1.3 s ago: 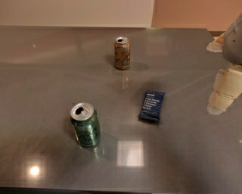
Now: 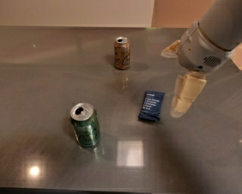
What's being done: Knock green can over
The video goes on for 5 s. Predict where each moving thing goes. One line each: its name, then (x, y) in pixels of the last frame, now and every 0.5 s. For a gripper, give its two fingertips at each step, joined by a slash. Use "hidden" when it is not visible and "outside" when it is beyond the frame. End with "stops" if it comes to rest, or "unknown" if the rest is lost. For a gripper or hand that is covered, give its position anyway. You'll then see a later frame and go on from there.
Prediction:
green soda can: (85, 125) (85, 125) (85, 125) (85, 125) (85, 125) (85, 124) (83, 121) (86, 112) (93, 98) (104, 90) (113, 86)
robot gripper: (162, 55)/(175, 116) (139, 66)/(159, 127) (117, 77)/(143, 138) (94, 83)/(124, 144) (80, 90)/(108, 145) (74, 103)/(94, 140) (75, 108)/(86, 131) (79, 100)/(89, 121) (87, 84)/(96, 107) (98, 78)/(105, 97) (106, 75)/(113, 93)

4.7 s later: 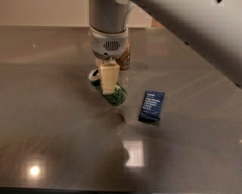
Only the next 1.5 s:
green soda can: (108, 87) (114, 88) (118, 92) (120, 94)
robot gripper: (101, 75)/(108, 94) (107, 77)/(114, 95) (110, 84)/(117, 100) (113, 88)/(120, 104)

